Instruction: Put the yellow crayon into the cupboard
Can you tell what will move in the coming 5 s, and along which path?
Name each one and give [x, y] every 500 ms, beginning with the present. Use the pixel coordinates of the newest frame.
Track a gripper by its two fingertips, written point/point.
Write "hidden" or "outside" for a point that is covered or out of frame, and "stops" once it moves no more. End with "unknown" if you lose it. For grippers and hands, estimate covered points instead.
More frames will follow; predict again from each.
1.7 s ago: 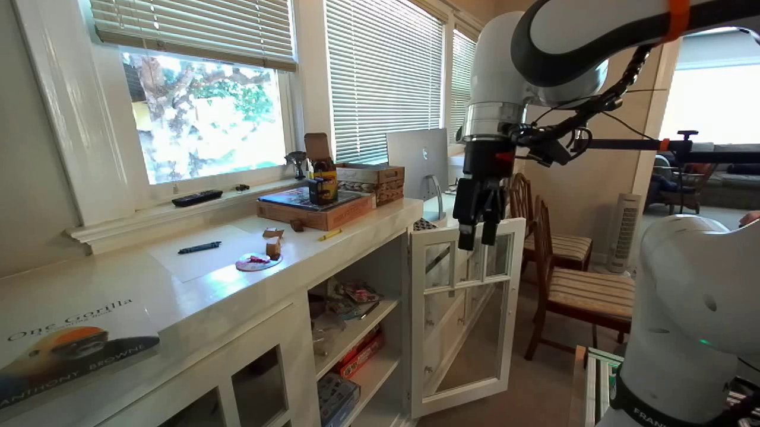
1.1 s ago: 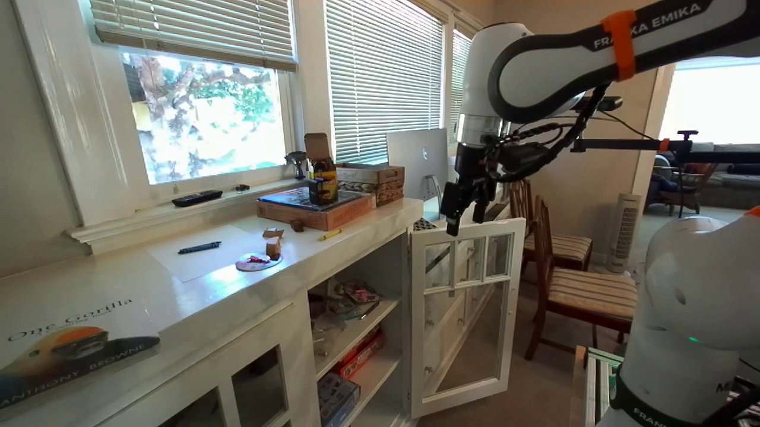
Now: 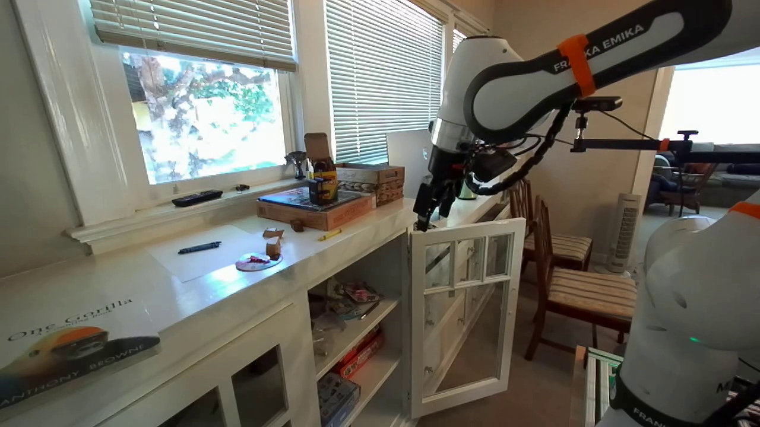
gripper: [442, 216]/[423, 230] [434, 206]/[417, 218] [419, 207]/[399, 217] [395, 212]/[371, 219] [387, 214]/[363, 221] [387, 214]/[363, 221] [387, 214]/[363, 221] [391, 212]/[366, 219] [384, 218]/[355, 223] [371, 218]/[341, 222] [359, 221]/[329, 225]

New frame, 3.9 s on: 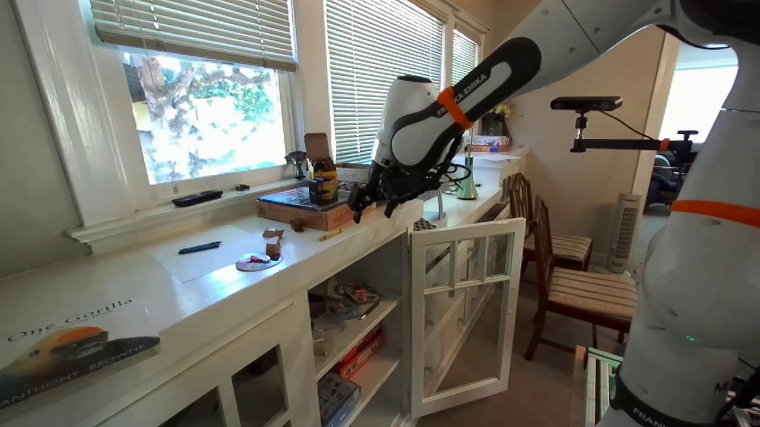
yellow crayon: [330, 235] [330, 235] [330, 235] [330, 235] [330, 235] [333, 235] [345, 234] [357, 233] [368, 247] [378, 266] [388, 281]
gripper: [386, 217]/[357, 222] [372, 219]/[343, 223] [360, 220]/[330, 224] [352, 224]/[322, 228] [348, 229]/[321, 233] [338, 231]/[329, 232] [338, 230]/[335, 231] [357, 232]/[354, 233] [370, 247]/[367, 248] [374, 266]/[371, 267] [389, 282]/[386, 283]

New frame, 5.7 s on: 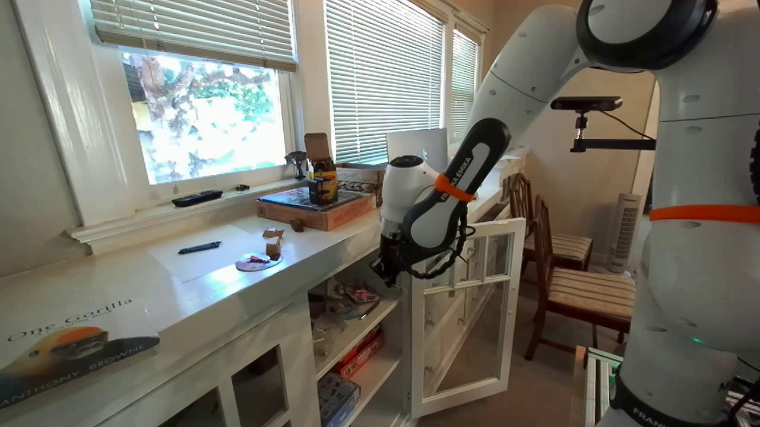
yellow crayon: [391, 285] [394, 285] [395, 291] [392, 290] [381, 305] [372, 312] [375, 311] [379, 307] [378, 304] stops
gripper: [391, 284]/[388, 285] [394, 284]/[391, 285] [396, 290]/[394, 291] [392, 288]/[390, 289] [382, 303]/[380, 304] [368, 305]/[365, 305] [373, 305]/[370, 305] [378, 307]/[376, 306] [375, 302]/[373, 302] [374, 302]/[372, 302] [368, 297]/[366, 297]

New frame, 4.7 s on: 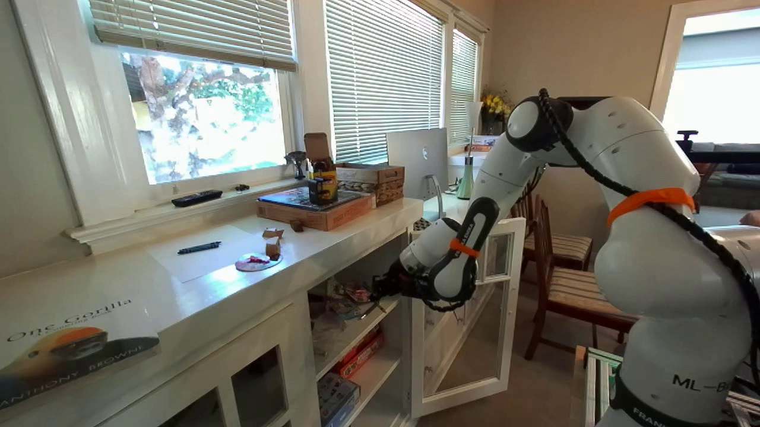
yellow crayon: [376, 304] [370, 304] [363, 305] [357, 306] [348, 306] [340, 308] [335, 307] [331, 308] [327, 309] [324, 309] [321, 310]
gripper: [374, 300]/[371, 300] [365, 298]/[363, 298] [361, 303]/[358, 303] [355, 304]/[353, 304] [345, 303]/[344, 303] [339, 307]/[337, 307] [333, 308]/[331, 308] [329, 312]/[327, 311] [327, 313]/[325, 313] [328, 312]/[321, 312] [333, 309]/[317, 307]

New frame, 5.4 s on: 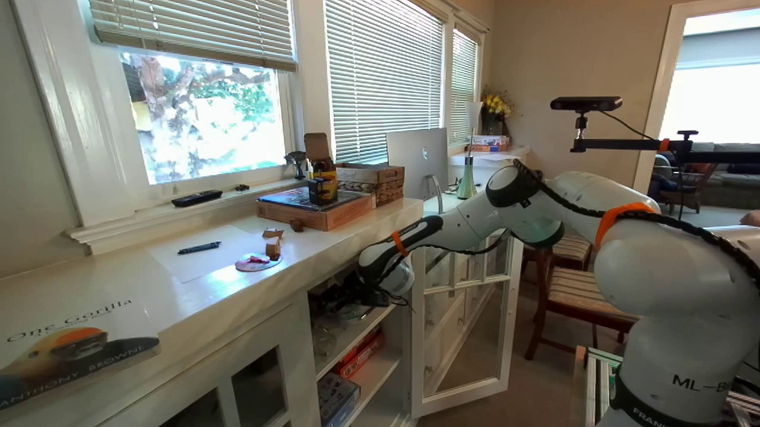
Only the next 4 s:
gripper: [336, 310]/[319, 309] [336, 313]/[319, 314] [344, 314]/[326, 319] [359, 312]/[340, 321] [372, 318]/[351, 330] [392, 332]/[370, 346] [396, 319]/[373, 333] [396, 291]/[373, 303] [393, 266]/[372, 275]

